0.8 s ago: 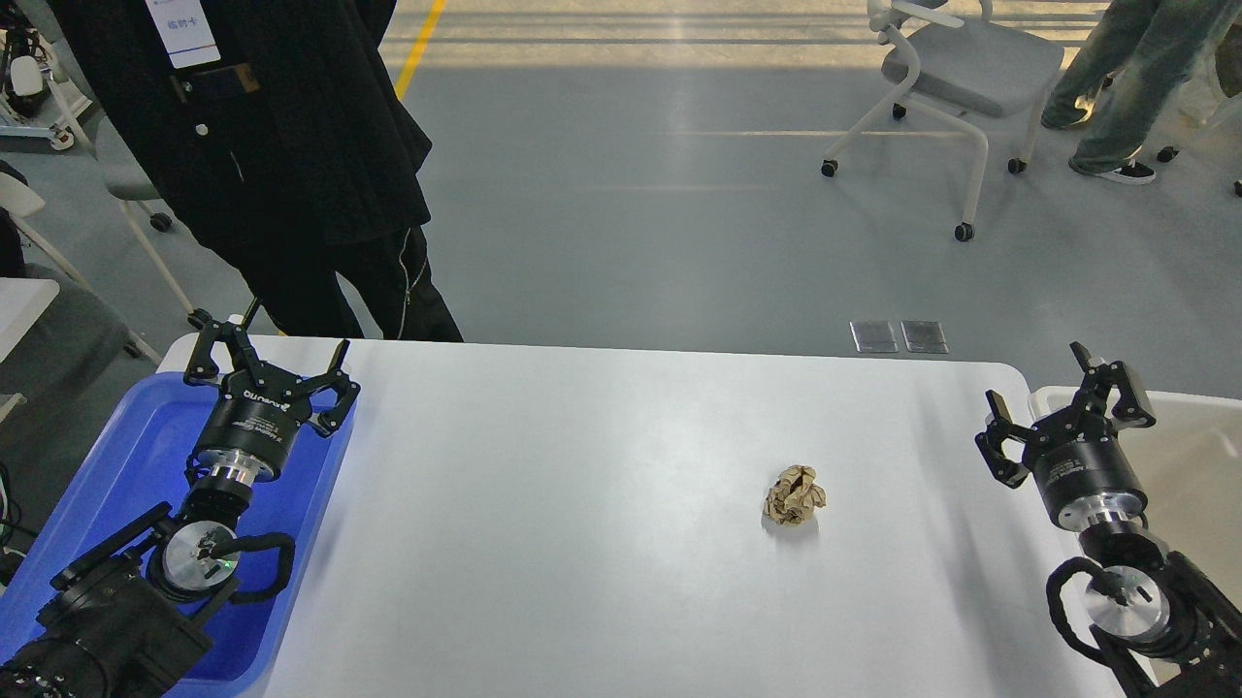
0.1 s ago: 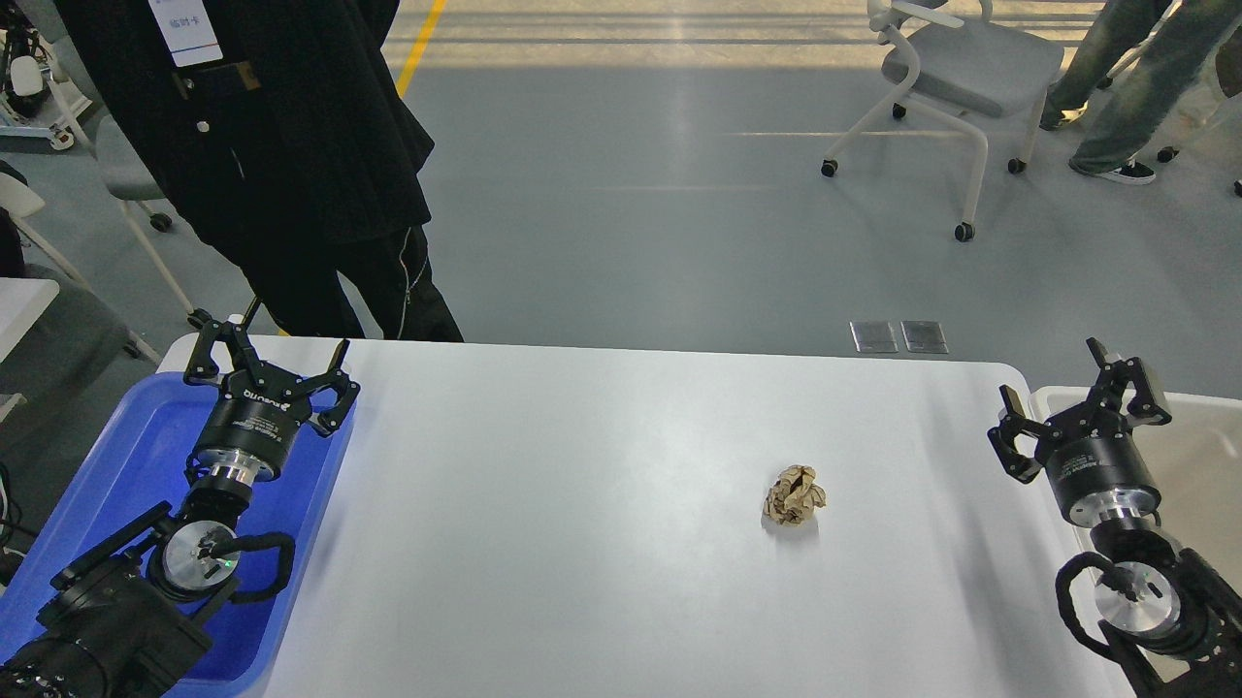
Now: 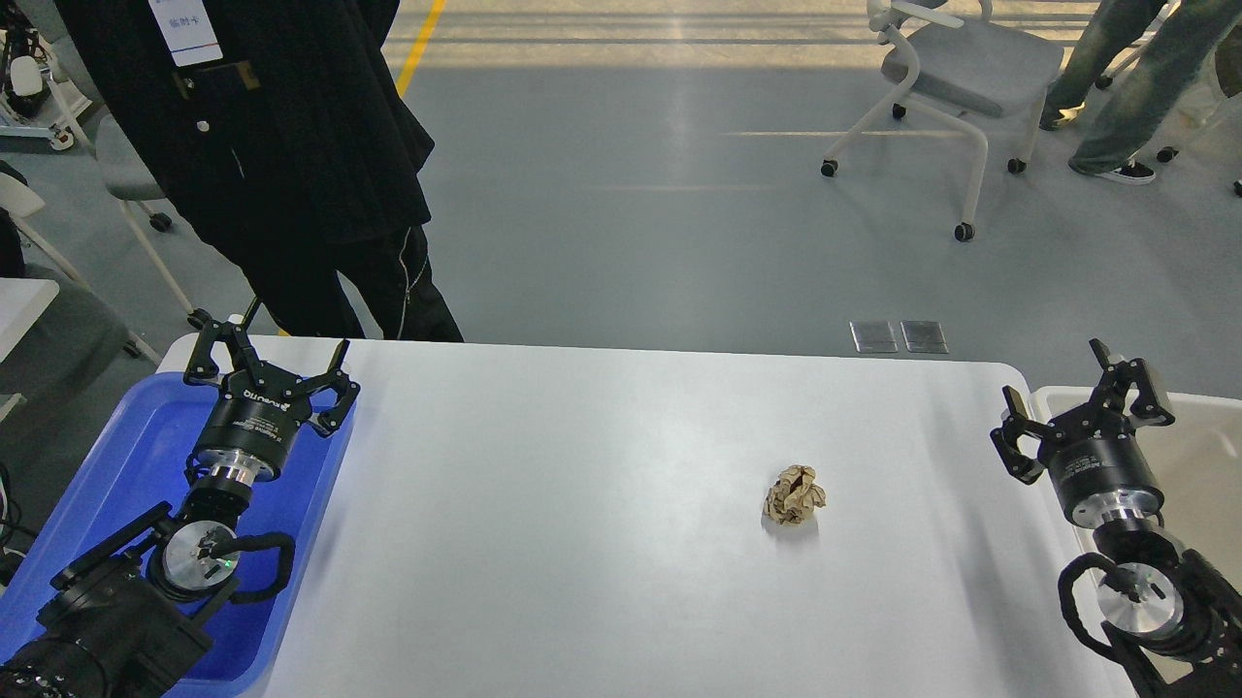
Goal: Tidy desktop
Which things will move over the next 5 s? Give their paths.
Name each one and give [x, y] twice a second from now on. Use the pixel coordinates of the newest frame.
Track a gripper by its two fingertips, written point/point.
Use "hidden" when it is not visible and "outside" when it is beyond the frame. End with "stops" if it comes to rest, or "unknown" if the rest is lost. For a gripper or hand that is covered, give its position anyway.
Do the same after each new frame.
crumpled brown paper ball: [794, 496] [794, 496] [794, 496] [794, 496] [794, 496] [794, 496] [794, 496] [794, 496] [792, 493] [787, 476] [797, 433]
robot's right gripper: [1111, 345]/[1029, 385] [1106, 330]/[1026, 375] [1079, 301]/[1028, 367] [964, 303]/[969, 363] [821, 388]/[871, 403] [755, 451]/[812, 432] [752, 466]/[809, 438] [747, 482]/[803, 454] [764, 471]/[771, 468] [769, 467]/[769, 467] [789, 409]/[789, 409]

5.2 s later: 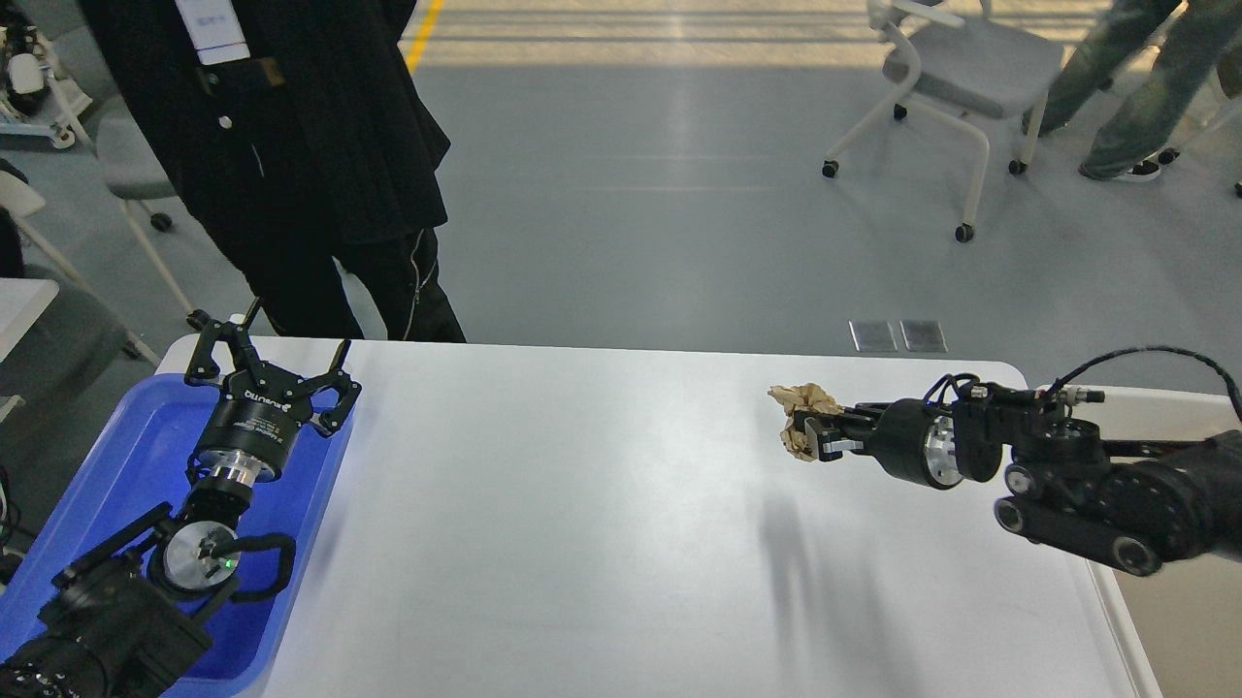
crumpled brown paper ball: [807, 421] [872, 350] [915, 303] [1005, 291] [1178, 347] hidden hidden [1240, 560] [1174, 594] hidden hidden
robot's right gripper: [803, 393]/[803, 393] [859, 322]/[859, 322] [896, 281]/[896, 281] [993, 276]/[993, 276] [1197, 346]/[1197, 346] outside outside outside outside outside outside

